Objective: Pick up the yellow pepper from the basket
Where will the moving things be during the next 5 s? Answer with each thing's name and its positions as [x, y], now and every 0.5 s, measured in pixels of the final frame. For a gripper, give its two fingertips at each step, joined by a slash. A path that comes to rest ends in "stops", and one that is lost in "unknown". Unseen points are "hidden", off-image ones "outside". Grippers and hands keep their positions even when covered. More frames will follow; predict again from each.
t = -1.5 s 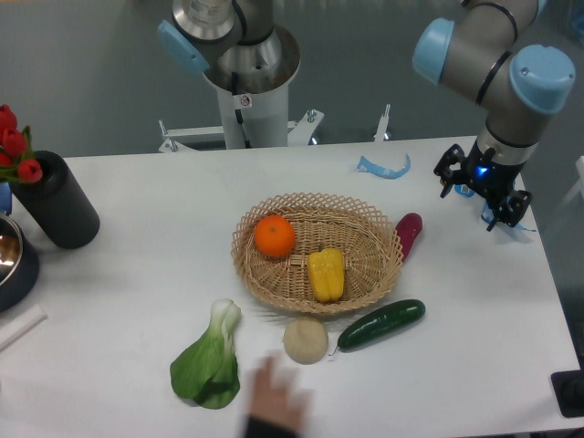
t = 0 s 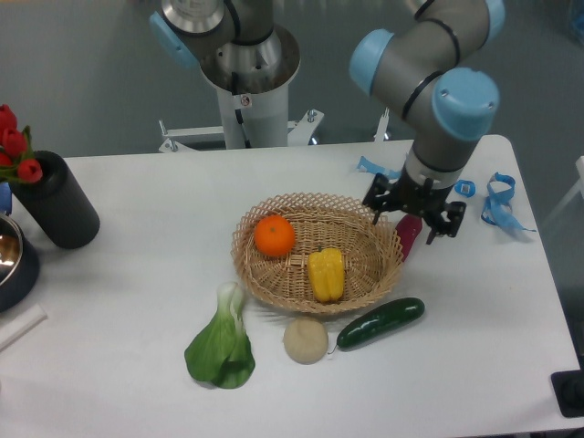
yellow bell pepper: [326, 274] [326, 274] [326, 274] [326, 274] [326, 274] [326, 274] [324, 274] [357, 268] [400, 260] [443, 252] [458, 250]
gripper: [426, 240]/[376, 222] [397, 253]/[345, 241] [365, 285]/[314, 283] [358, 285]/[308, 283] [355, 287]/[306, 285] [352, 288]/[304, 286] [337, 289]/[315, 288] [334, 285]/[323, 284] [381, 269]/[369, 268] [443, 263]/[433, 260] [462, 260]/[450, 257]

